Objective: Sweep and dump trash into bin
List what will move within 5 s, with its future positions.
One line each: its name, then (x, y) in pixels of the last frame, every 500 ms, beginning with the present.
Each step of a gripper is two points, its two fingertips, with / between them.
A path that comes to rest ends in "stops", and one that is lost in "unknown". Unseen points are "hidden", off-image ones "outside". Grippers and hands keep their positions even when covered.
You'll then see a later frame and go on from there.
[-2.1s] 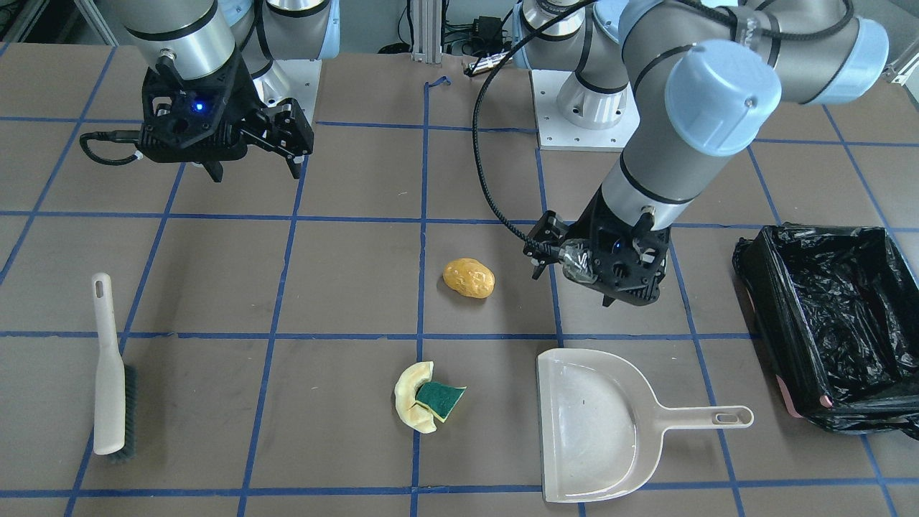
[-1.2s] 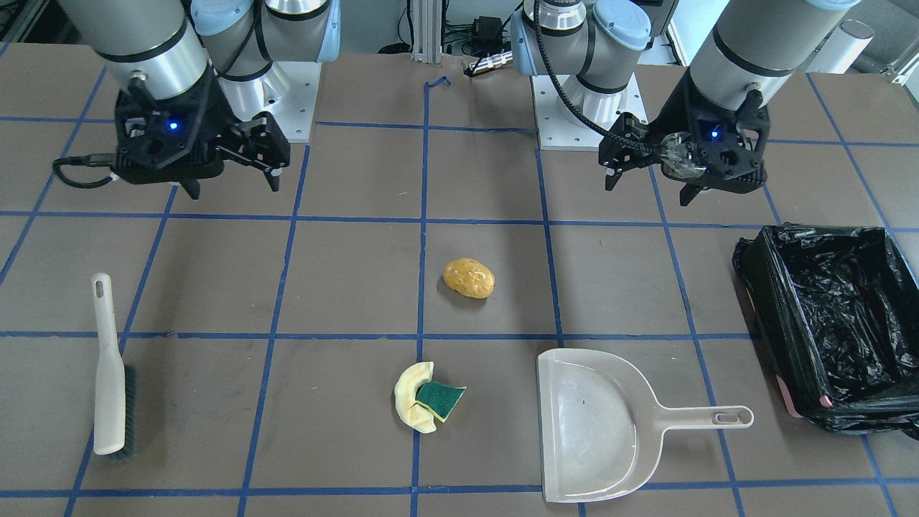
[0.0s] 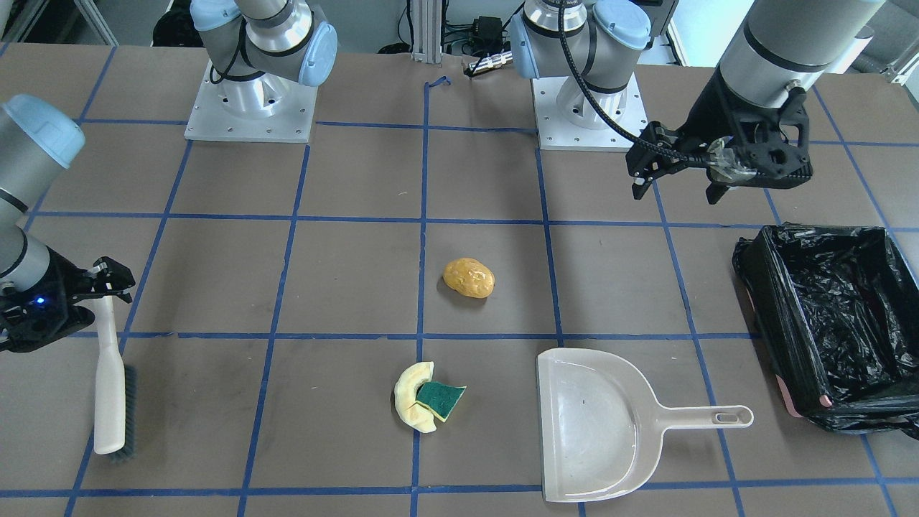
white hand brush: (112, 376) (112, 376) (142, 381) (175, 386) (209, 391) (304, 379) (376, 370) (429, 372) (475, 383) (525, 392) (508, 372)
white dustpan: (617, 424) (617, 424) (617, 424) (617, 424) (617, 424) (617, 424) (617, 424) (619, 423) (621, 421) (623, 420) (618, 404)
pale yellow curved fruit slice: (412, 398) (412, 398) (412, 398) (412, 398) (412, 398) (412, 398) (429, 400) (460, 406) (514, 414) (575, 421) (595, 409)
green and yellow sponge: (441, 401) (441, 401) (441, 401) (441, 401) (441, 401) (441, 401) (456, 400) (484, 402) (537, 409) (601, 415) (621, 403)
robot's left gripper: (704, 201)/(637, 197) (711, 242)/(661, 267) (697, 286)/(679, 333) (698, 335)/(694, 389) (698, 371)/(701, 427) (706, 386)/(711, 443) (704, 399)/(713, 456) (699, 414)/(704, 443) (706, 415)/(709, 435) stops
robot's right gripper: (126, 300)/(65, 326) (131, 293)/(80, 319) (111, 306)/(93, 314) (114, 298)/(96, 304) (207, 303)/(188, 306) (324, 296)/(307, 296) (392, 281)/(376, 281) (447, 294)/(432, 293) (505, 305)/(489, 305) (545, 307)/(529, 307) (542, 309)/(526, 309)

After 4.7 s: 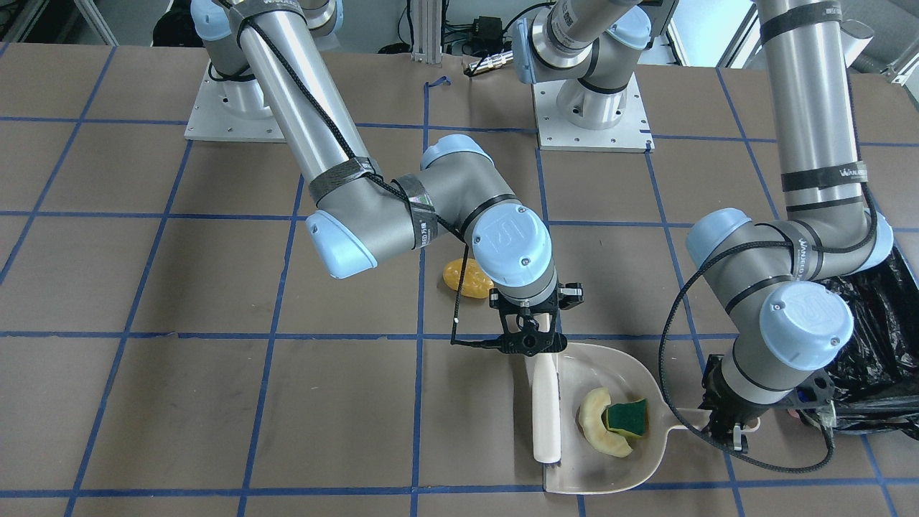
white hand brush: (546, 395) (482, 356) (422, 316) (413, 274) (403, 232) (427, 237) (466, 258) (508, 281) (499, 284) (414, 304) (302, 333)
white dustpan: (623, 419) (614, 393) (605, 367) (597, 341) (589, 314) (583, 307) (582, 306) (582, 307) (582, 307) (601, 307) (628, 307)
yellow-brown potato: (468, 279) (468, 279) (468, 279) (468, 279) (468, 279) (468, 279) (501, 276) (545, 273) (553, 274) (571, 271) (596, 266)
pale yellow curved fruit slice: (600, 424) (591, 398) (583, 373) (575, 346) (567, 320) (562, 313) (564, 314) (567, 318) (567, 319) (585, 320) (611, 322)
green and yellow sponge: (626, 418) (617, 393) (608, 369) (599, 342) (590, 314) (584, 307) (585, 307) (587, 308) (587, 310) (607, 311) (634, 312)
robot's left gripper: (703, 414)/(706, 434) (706, 402)/(709, 422) (683, 363)/(685, 382) (672, 327)/(674, 344) (659, 303)/(661, 319) (651, 296)/(654, 312) (651, 296)/(654, 312) (652, 297)/(655, 313) (652, 298)/(655, 314) (648, 303)/(650, 319) (685, 305)/(689, 324)
robot's right gripper: (555, 309)/(540, 309) (509, 297)/(492, 297) (434, 229)/(417, 228) (405, 178)/(391, 175) (430, 166)/(417, 161) (453, 174)/(440, 170) (491, 199)/(478, 195) (529, 216)/(515, 215) (519, 214)/(505, 213) (443, 214)/(427, 213) (312, 256)/(295, 255)

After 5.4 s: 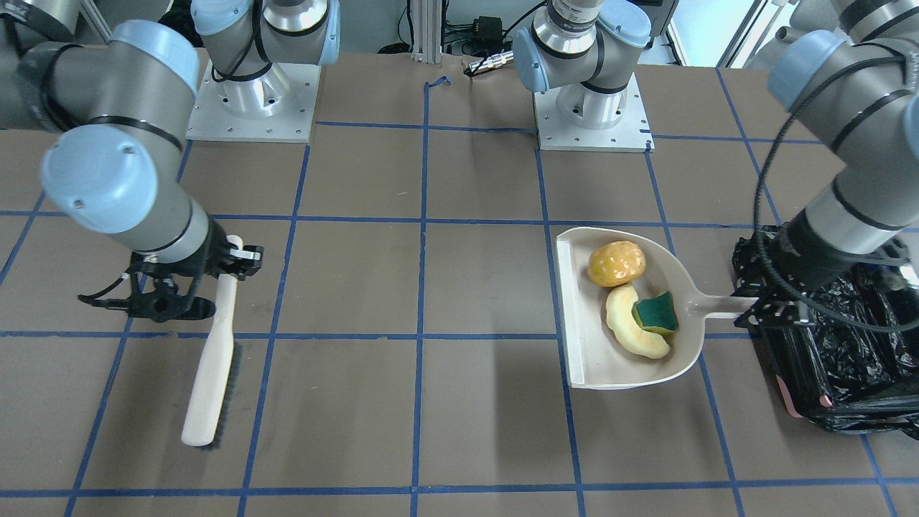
white hand brush: (214, 356) (171, 368) (129, 379) (97, 388) (98, 390) (103, 389) (118, 384) stops
white dustpan: (649, 307) (734, 289) (818, 271) (887, 262) (902, 285) (913, 308) (913, 330) (913, 339) (913, 341) hidden hidden
yellow-brown potato: (616, 263) (707, 247) (798, 232) (872, 224) (890, 244) (893, 265) (859, 285) (840, 294) (828, 295) stops
pale yellow curved fruit slice: (632, 323) (720, 306) (807, 289) (875, 276) hidden hidden (814, 322) (812, 325) (809, 331) stops
green and yellow sponge: (656, 313) (745, 298) (834, 283) (902, 271) hidden hidden (913, 330) (913, 328) (912, 324) (898, 331) (878, 342)
robot's left gripper: (757, 301)/(764, 321) (881, 275)/(889, 293) outside outside outside outside outside outside outside outside outside
robot's right gripper: (217, 277)/(198, 276) (144, 295)/(125, 295) (116, 309)/(98, 309) (119, 312)/(101, 312) (120, 313)/(102, 313) (124, 315)/(99, 315) (119, 313)/(55, 313) (127, 270)/(56, 273) (165, 205)/(87, 210) (256, 159)/(178, 163) (260, 173)/(181, 176)

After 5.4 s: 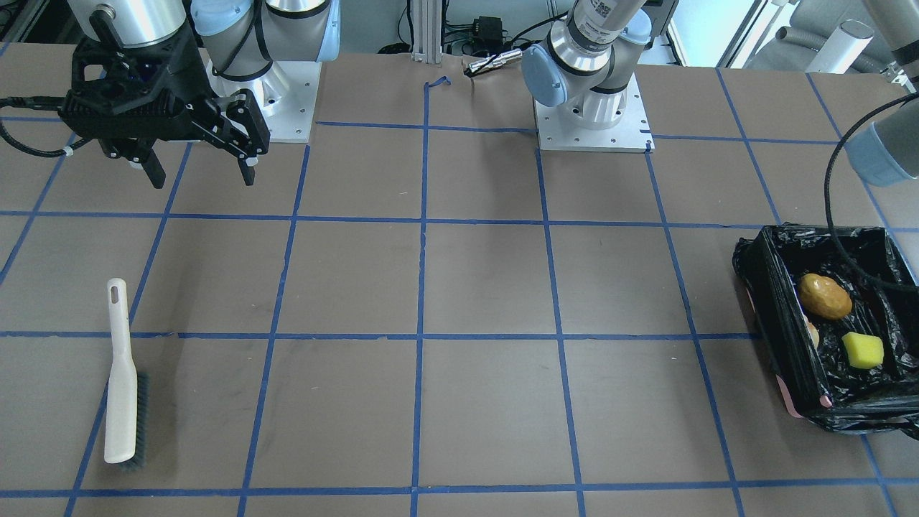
white dustpan: hidden hidden hidden (733, 354) (678, 360) (650, 376) (629, 402) (616, 417) stops
robot's left gripper: outside outside outside (833, 366)/(835, 387) (761, 373)/(762, 392) (728, 383)/(731, 402) (711, 395)/(716, 415) (692, 405)/(698, 425) (697, 403)/(702, 423) (706, 403)/(710, 423) (696, 408)/(699, 428)

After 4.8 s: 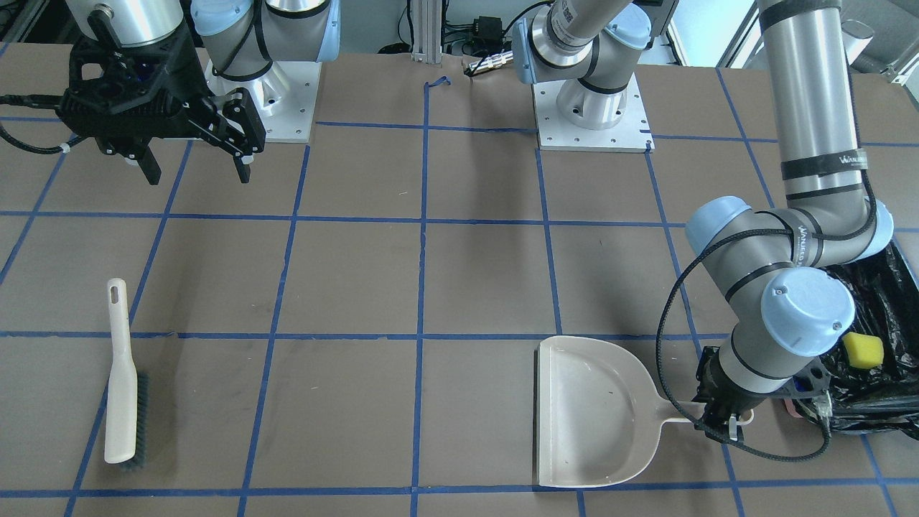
robot's left gripper: (699, 407)/(702, 427) (694, 409)/(697, 429) (694, 415)/(697, 435) (696, 408)/(704, 449) (687, 392)/(692, 451) (693, 381)/(678, 433) (700, 344)/(645, 365) (706, 286)/(641, 301) (651, 211)/(590, 218) (655, 192)/(591, 194) (680, 169)/(613, 173)

